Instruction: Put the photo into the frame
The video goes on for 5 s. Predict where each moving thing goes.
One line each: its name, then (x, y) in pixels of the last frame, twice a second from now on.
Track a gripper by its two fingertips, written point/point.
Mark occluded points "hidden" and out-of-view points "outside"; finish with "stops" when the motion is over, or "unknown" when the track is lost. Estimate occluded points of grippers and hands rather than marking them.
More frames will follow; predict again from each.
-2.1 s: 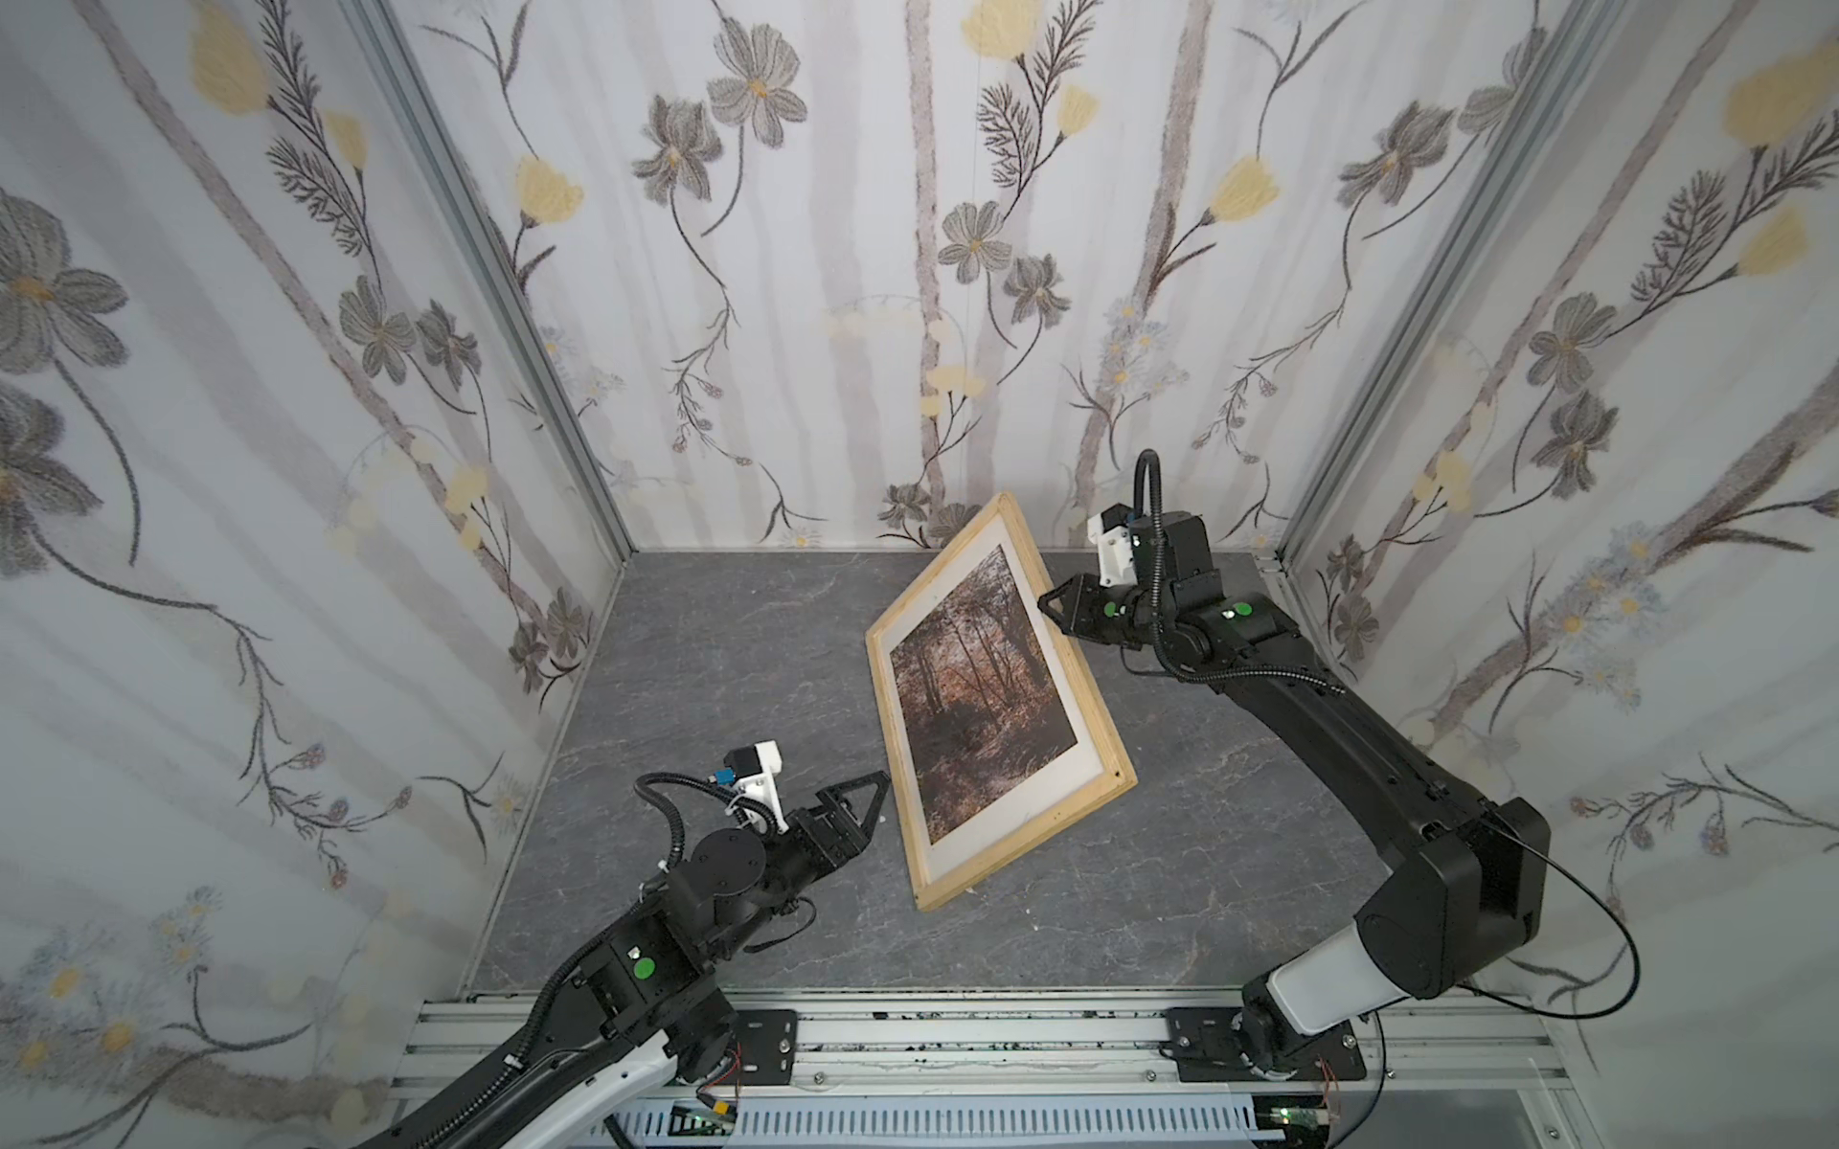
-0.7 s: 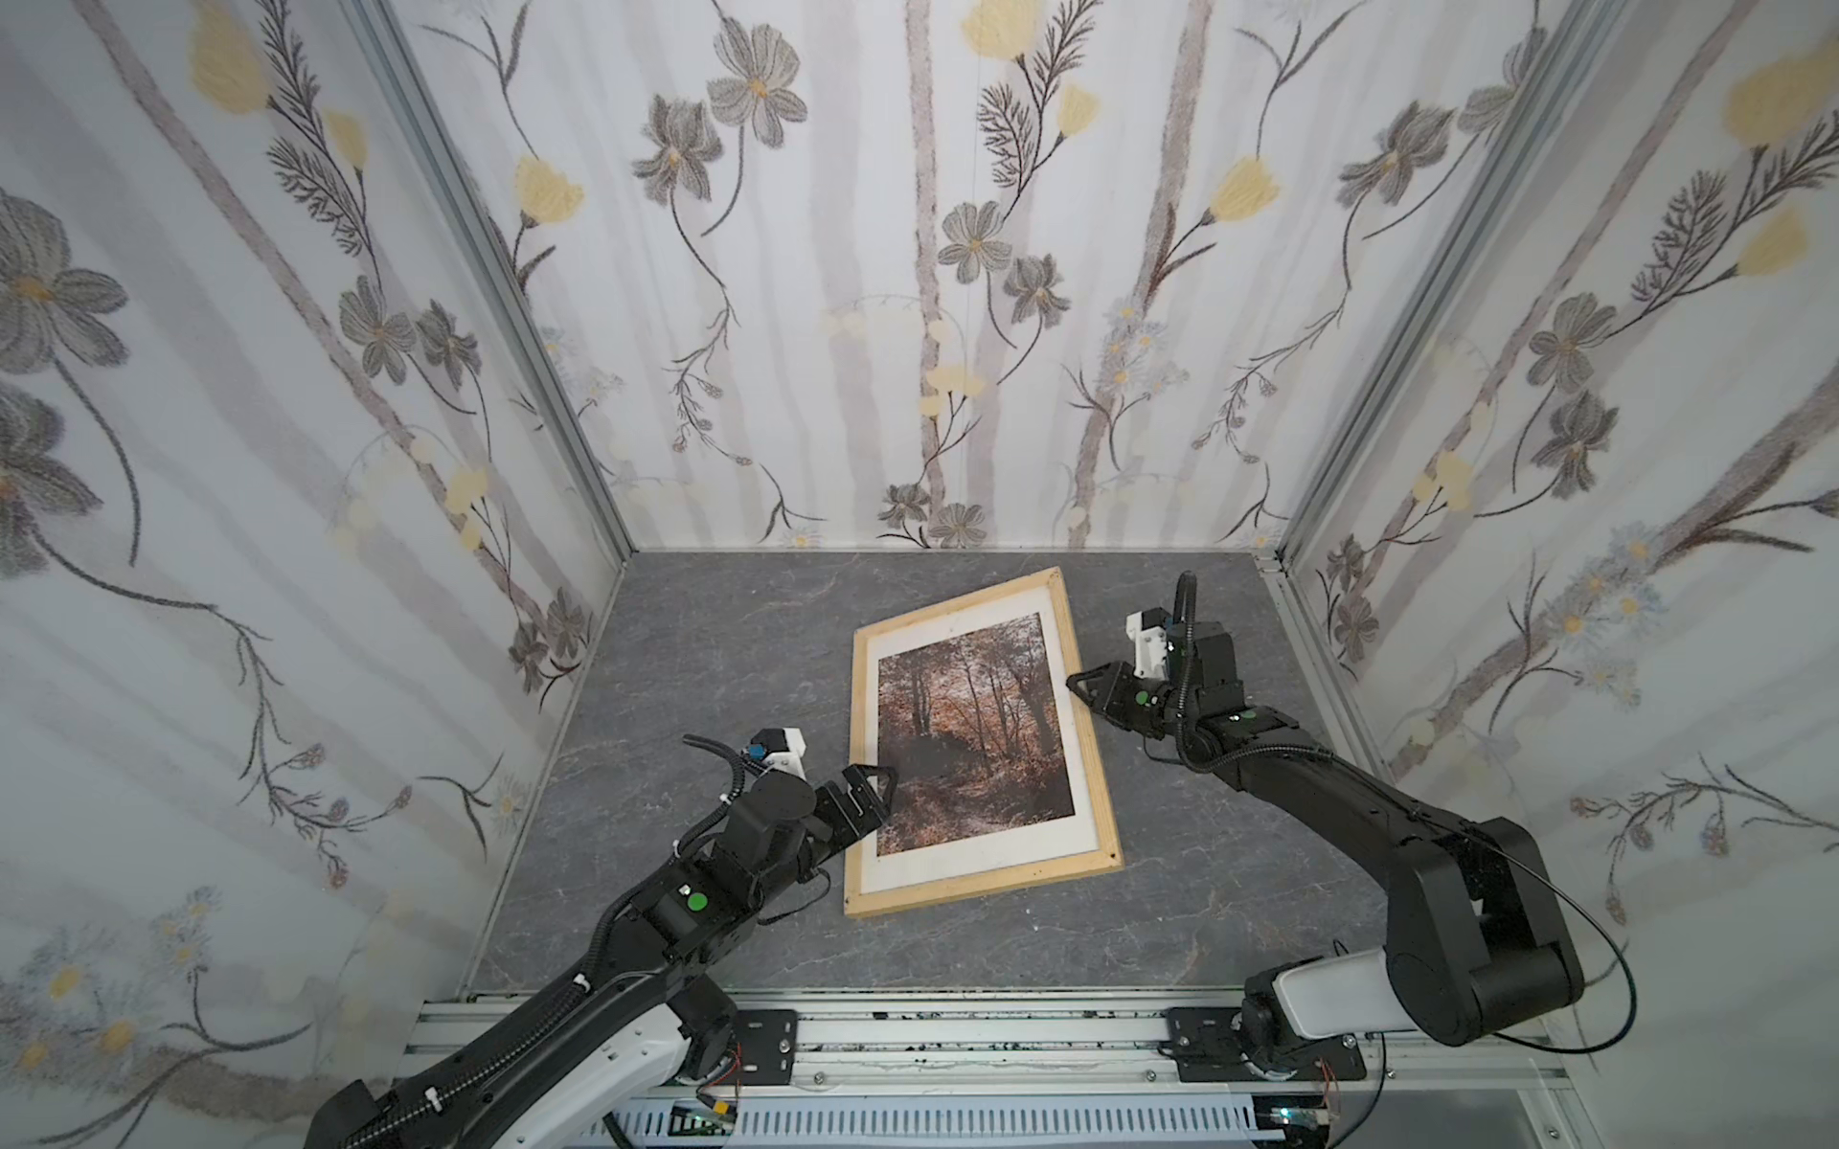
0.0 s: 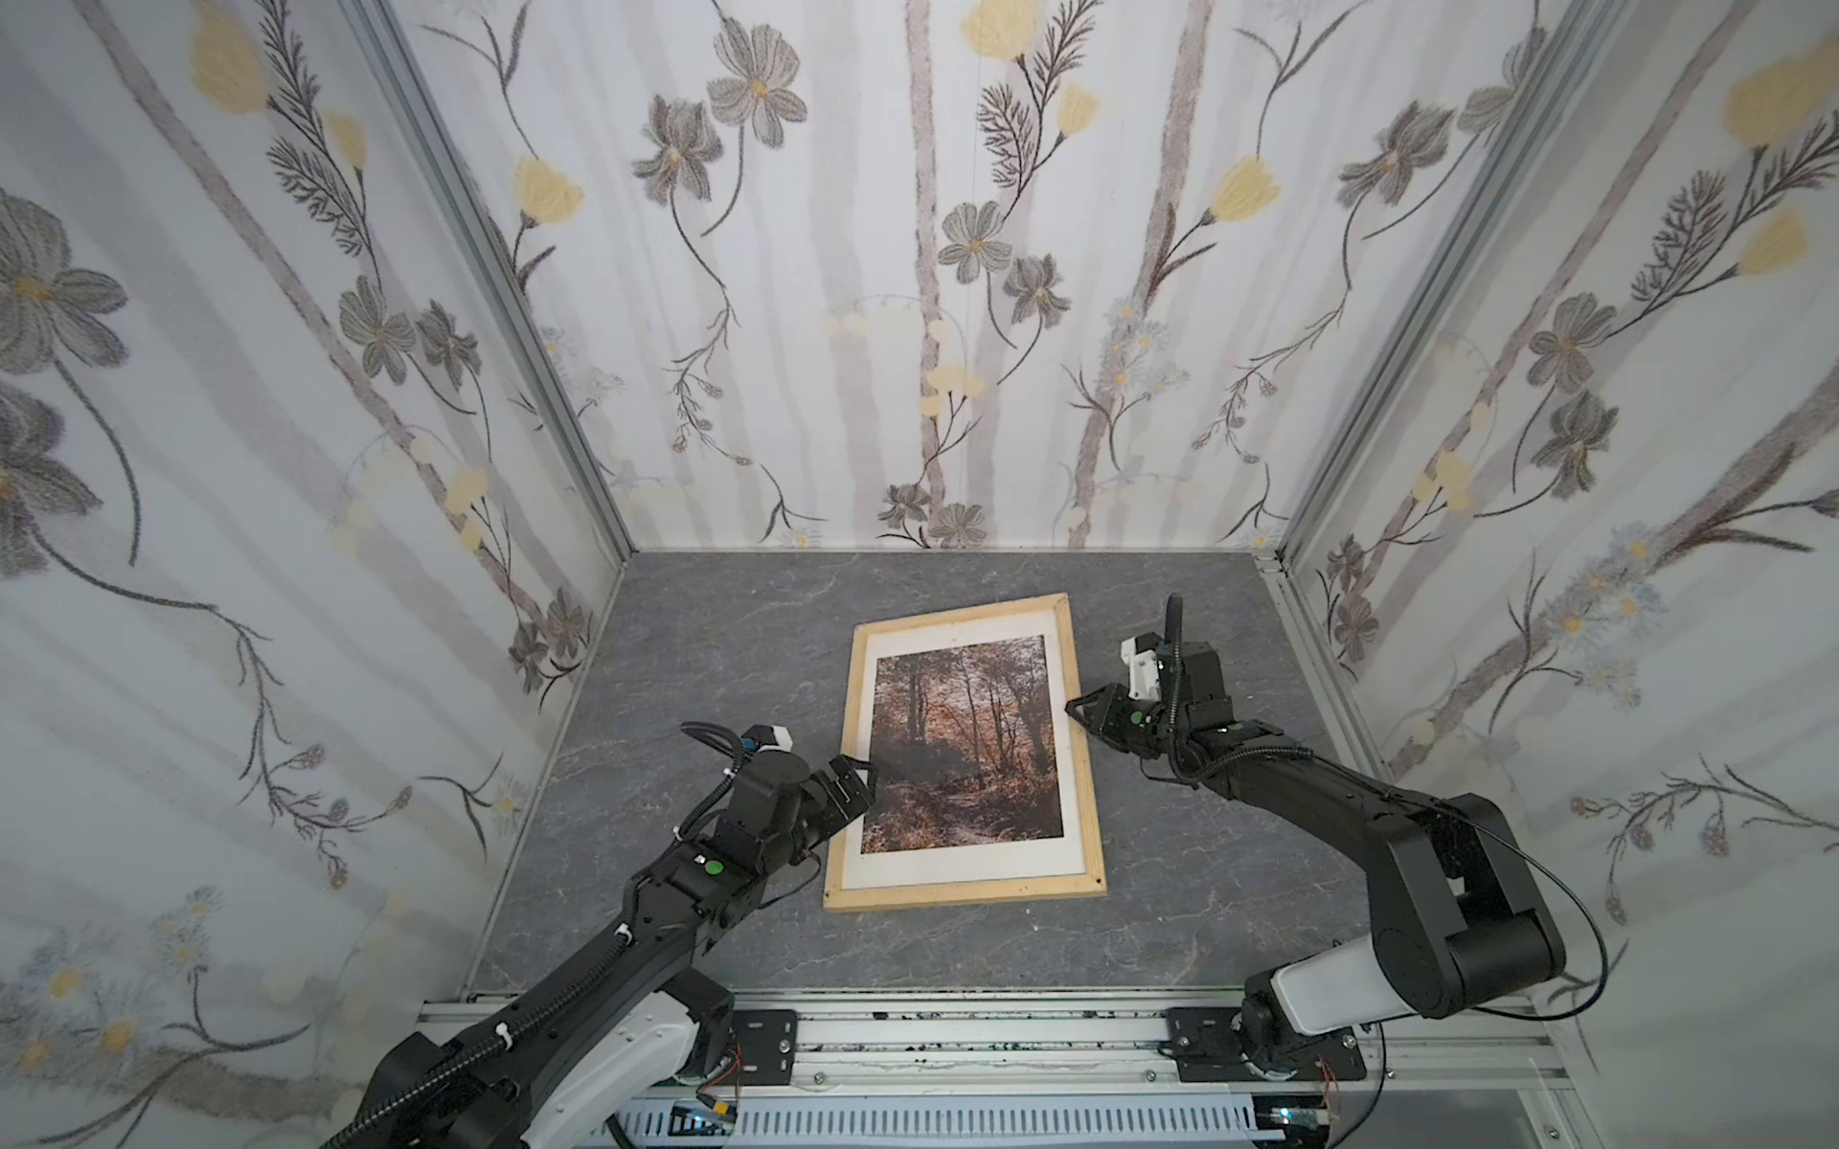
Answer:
robot's left gripper: (824, 807)/(874, 769) (820, 803)/(869, 766) (821, 801)/(869, 764) (810, 798)/(859, 758) (818, 799)/(865, 760) (833, 801)/(878, 763) (839, 793)/(884, 756) (841, 788)/(887, 752) (840, 787)/(889, 750) (825, 757)/(877, 722) (803, 731)/(859, 697)
robot's right gripper: (1072, 709)/(1080, 714) (1075, 714)/(1085, 719) (1076, 713)/(1080, 715) (1067, 718)/(1094, 730) (1048, 749)/(1088, 761) (1036, 746)/(1075, 757) (1038, 738)/(1077, 750) (1037, 732)/(1076, 744) (1037, 728)/(1078, 742) (1057, 686)/(1104, 698) (1087, 662)/(1138, 672)

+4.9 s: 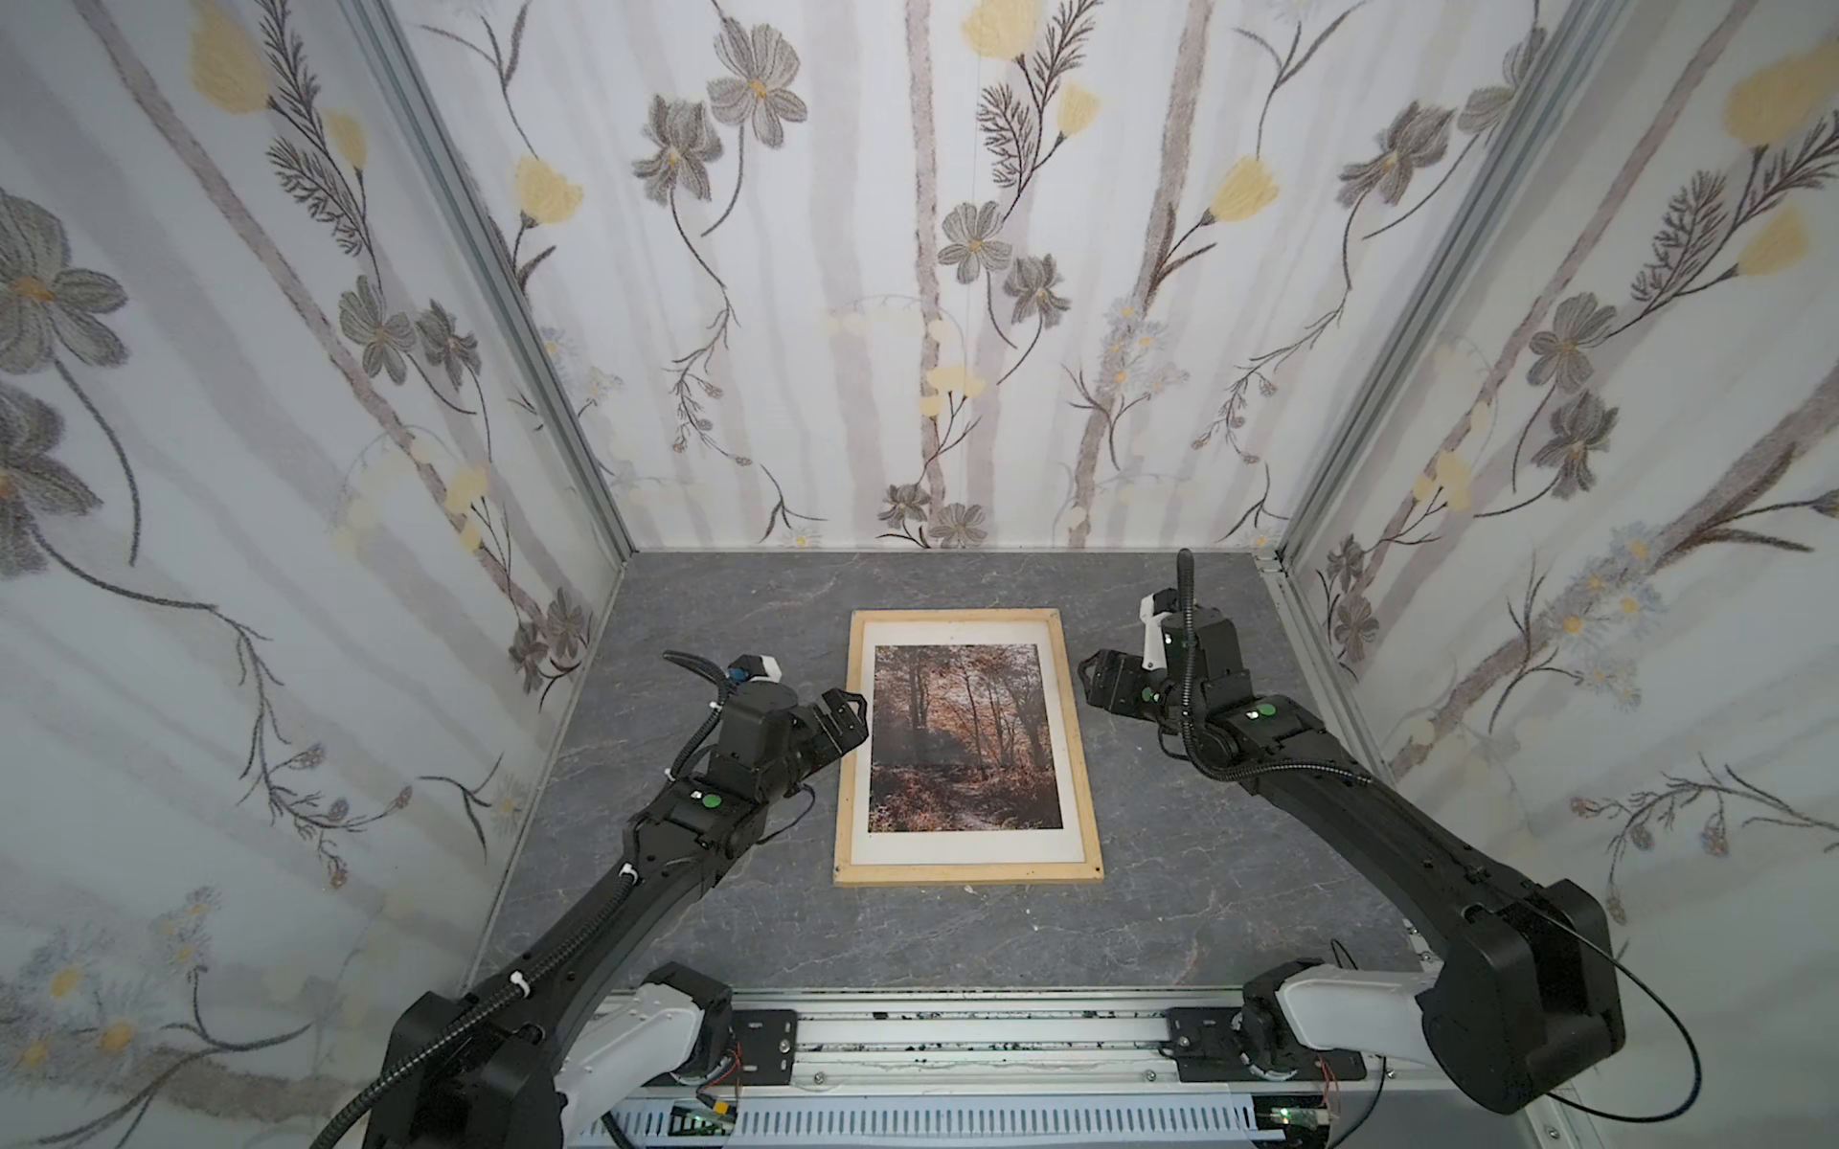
robot's left gripper: (808, 736)/(863, 702) (780, 706)/(841, 673) (760, 688)/(827, 657) (745, 701)/(814, 671) (700, 715)/(774, 682) (684, 732)/(759, 700) (676, 753)/(751, 721) (661, 766)/(737, 734) (644, 796)/(718, 756) (635, 810)/(707, 765) (627, 807)/(698, 759)
robot's right gripper: (1081, 667)/(1131, 678) (1108, 645)/(1168, 656) (1127, 645)/(1195, 658) (1147, 671)/(1218, 685) (1175, 698)/(1252, 713) (1190, 737)/(1266, 754) (1207, 754)/(1285, 774) (1217, 772)/(1294, 795) (1233, 771)/(1309, 801) stops

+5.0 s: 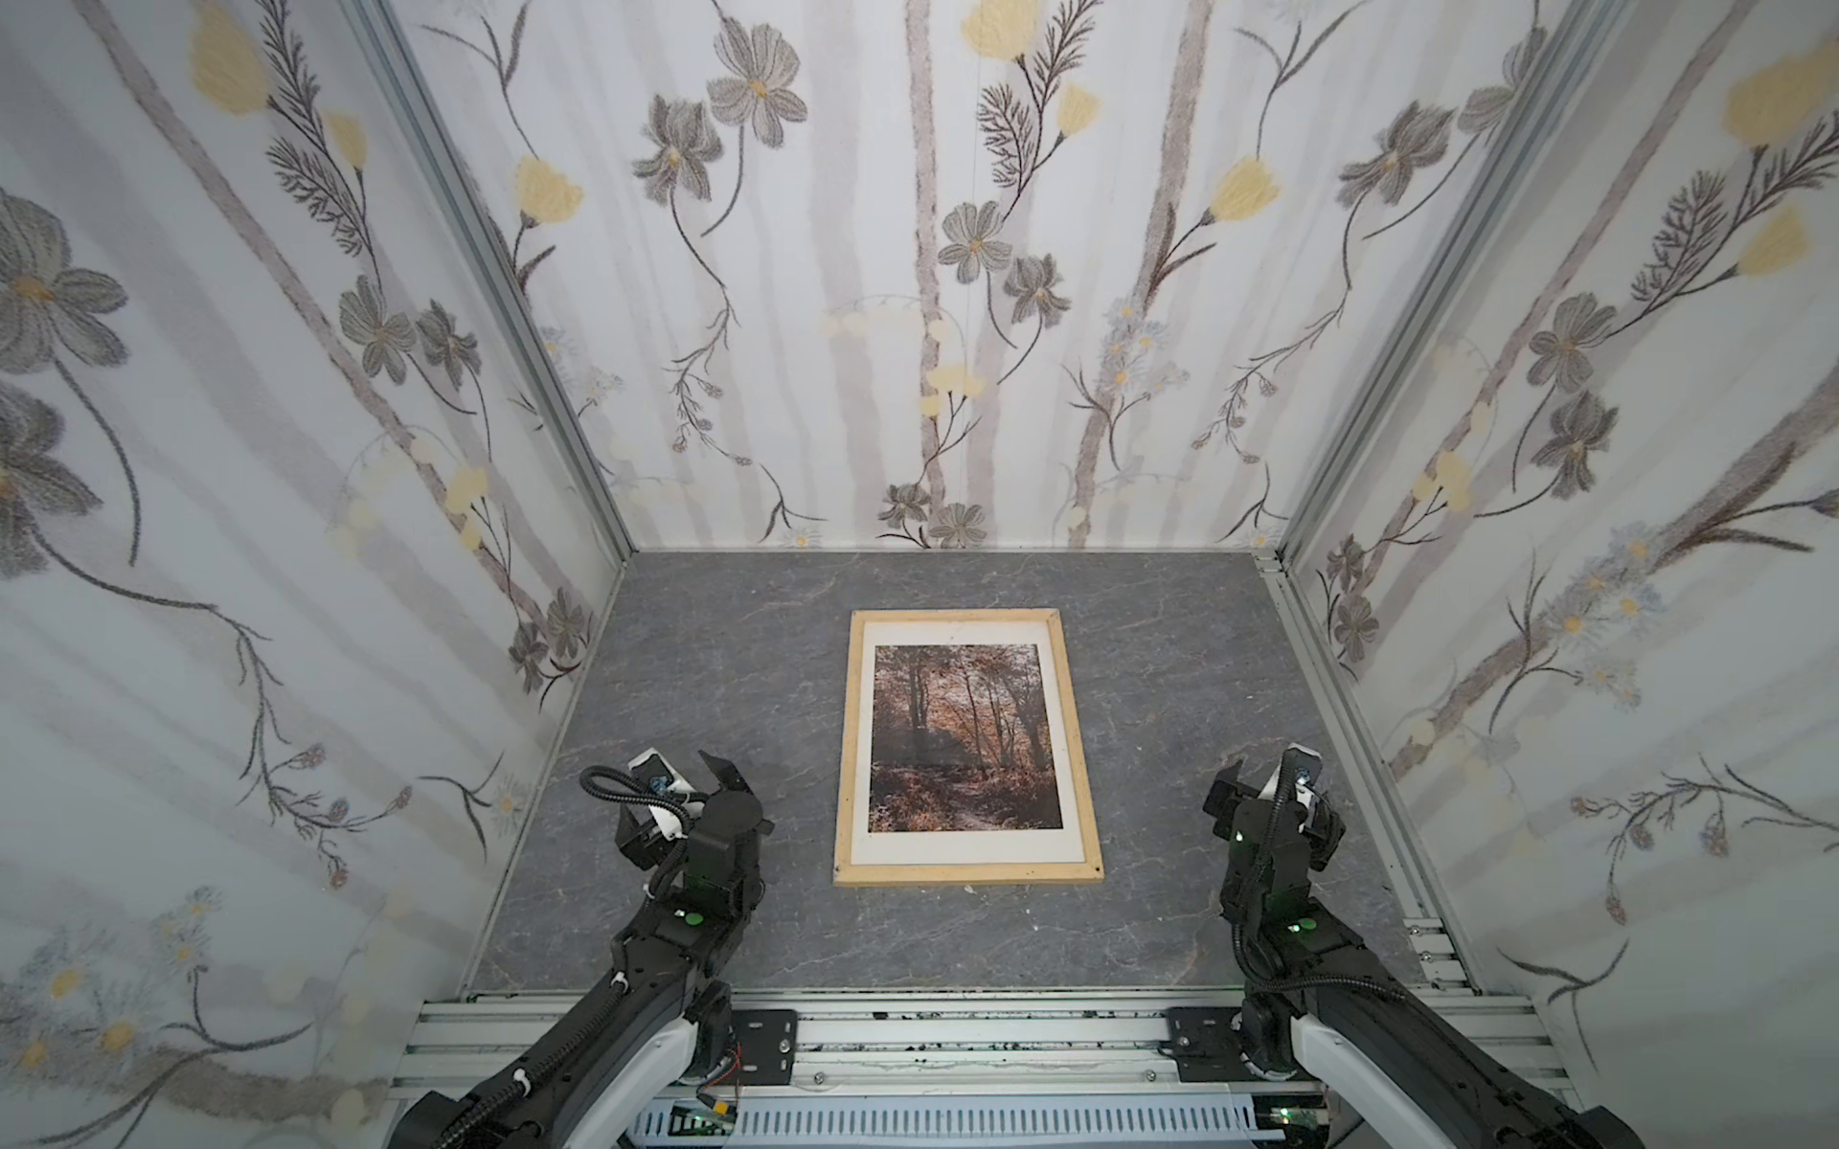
robot's left gripper: (627, 807)/(698, 759) (626, 798)/(696, 749) (627, 792)/(695, 743) (623, 785)/(689, 734) (617, 784)/(681, 730) (604, 789)/(667, 733) (599, 783)/(661, 726) (600, 777)/(662, 722) (606, 767)/(670, 716) (613, 766)/(679, 720) (683, 741)/(755, 723)
robot's right gripper: (1240, 765)/(1317, 797) (1240, 753)/(1317, 785) (1239, 745)/(1316, 778) (1249, 744)/(1326, 783) (1270, 720)/(1345, 765) (1276, 707)/(1350, 753) (1255, 714)/(1330, 754) (1226, 716)/(1304, 742) (1199, 716)/(1277, 730) (1201, 708)/(1279, 723) (1213, 685)/(1289, 703)

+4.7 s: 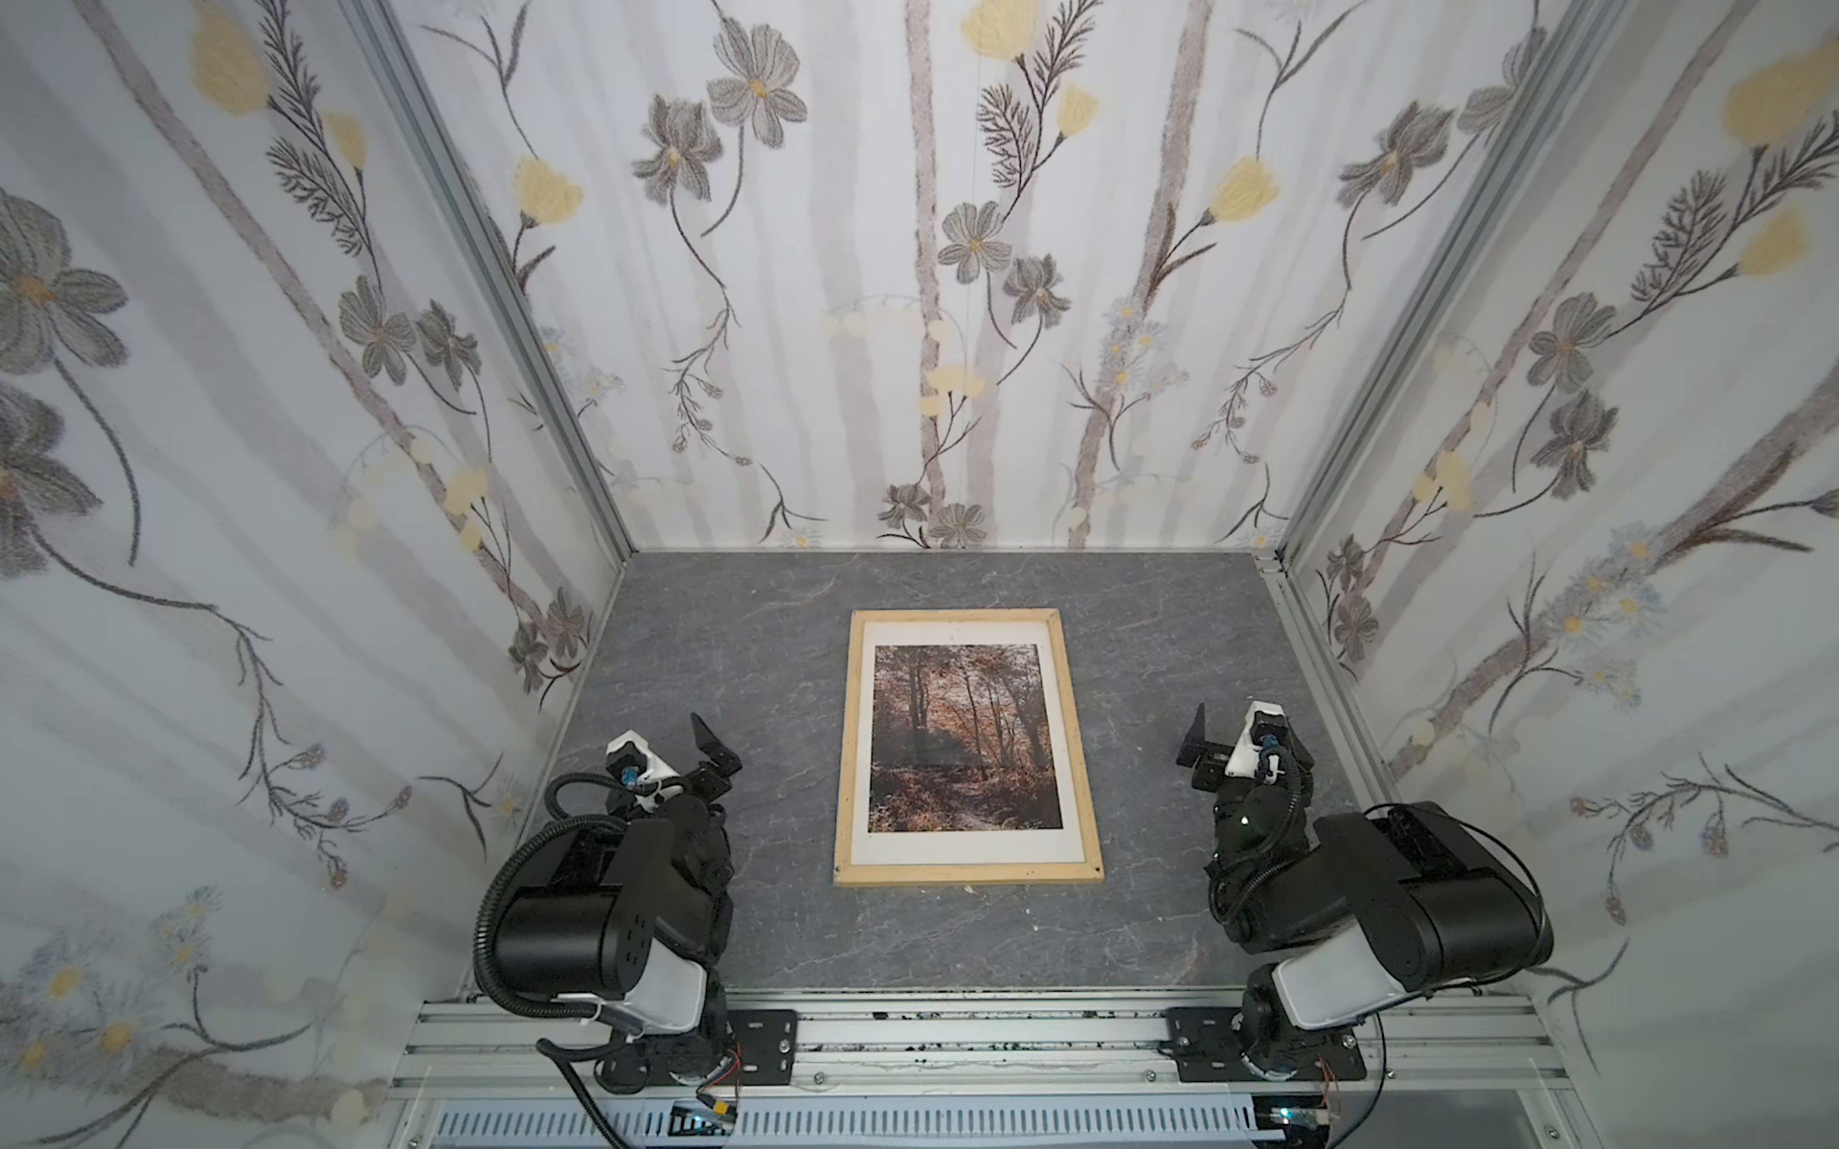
robot's left gripper: (623, 760)/(690, 719) (690, 739)/(764, 726) (688, 741)/(763, 728) (676, 709)/(750, 692) stops

